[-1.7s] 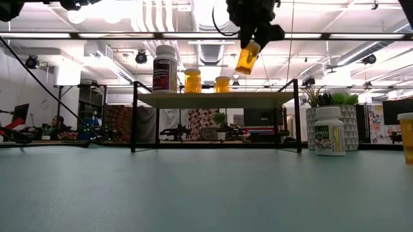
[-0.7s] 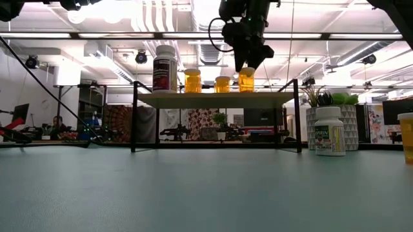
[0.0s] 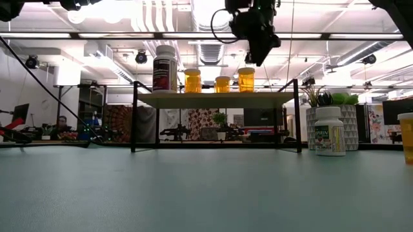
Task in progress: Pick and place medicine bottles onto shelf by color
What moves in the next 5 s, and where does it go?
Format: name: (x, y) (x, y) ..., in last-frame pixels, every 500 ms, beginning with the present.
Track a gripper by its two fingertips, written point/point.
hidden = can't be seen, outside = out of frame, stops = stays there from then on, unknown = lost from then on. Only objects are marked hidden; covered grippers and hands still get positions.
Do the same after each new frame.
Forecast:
amber pill bottle: (247, 80) (238, 81) (232, 81) (228, 81) (224, 81) stops
robot's right gripper: (253, 63)/(257, 66) (256, 73)/(256, 73) (246, 72)/(246, 72) (238, 72)/(238, 72) (234, 73)/(234, 73) (233, 73)/(233, 73) (223, 70)/(223, 70) (219, 78)/(219, 78) (217, 71)/(217, 71) (218, 75)/(218, 75) (218, 82)/(218, 82)

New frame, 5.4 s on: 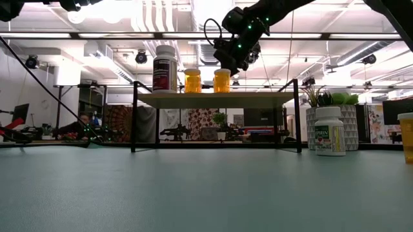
white aspirin bottle: (330, 131) (330, 131) (330, 131) (330, 131) (330, 131) (330, 131) (330, 131) (330, 131) (330, 131) (328, 129) (319, 118)
robot's right gripper: (218, 82)/(218, 82) (217, 81)/(217, 81) (217, 74)/(217, 74) (218, 79)/(218, 79) (218, 70)/(218, 70) (235, 52)/(235, 52) (272, 62)/(272, 62) (318, 87)/(320, 88) (319, 106)/(337, 106) (317, 118)/(335, 118) (318, 110)/(327, 112)

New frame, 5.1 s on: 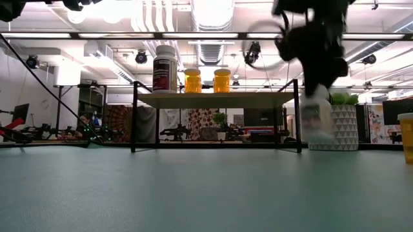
white aspirin bottle: (318, 115) (250, 41) (247, 57) (247, 67) (246, 73) stops
robot's right gripper: (311, 99)/(318, 104) (254, 23)/(252, 34) (249, 43)/(244, 48) (248, 56)/(245, 60) (245, 60)/(242, 64) (247, 65)/(245, 69) (246, 65)/(244, 70) (243, 54)/(242, 60) (244, 15)/(250, 29) outside/(288, 4) (373, 49)/(386, 54)

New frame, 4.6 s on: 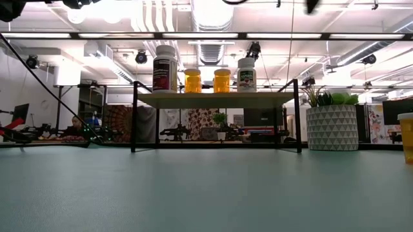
amber pill bottle: (411, 139) (411, 139) (411, 139) (410, 139) (401, 125) (352, 80) (296, 49) (288, 59) (283, 67) (278, 75) (276, 79)
robot's right gripper: outside/(306, 11) (386, 62)/(400, 64) outside outside outside (344, 51)/(355, 64) (293, 27)/(299, 39) (276, 43)/(276, 49) (273, 51)/(270, 56) (281, 65)/(275, 68) (279, 70)/(274, 72)

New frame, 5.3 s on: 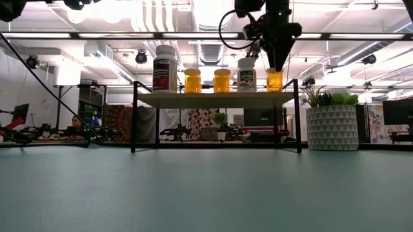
robot's right gripper: (277, 72)/(272, 72) (274, 69)/(269, 70) (266, 47)/(269, 51) (248, 23)/(245, 37) (297, 54)/(302, 79) (398, 60)/outside outside outside outside (406, 27)/outside outside/(245, 14)

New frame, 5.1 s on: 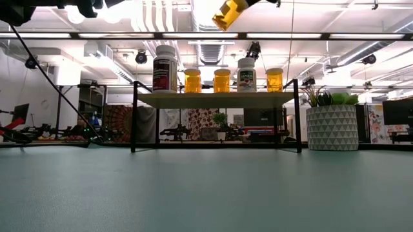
amber pill bottle: (230, 12) (243, 37) (255, 62) (268, 87) stops
robot's right gripper: outside/(238, 13) (250, 38)/(257, 41) (259, 71)/(266, 73) (263, 81)/(269, 82) (263, 80)/(270, 81) (261, 74)/(265, 75) (262, 78)/(262, 78) stops

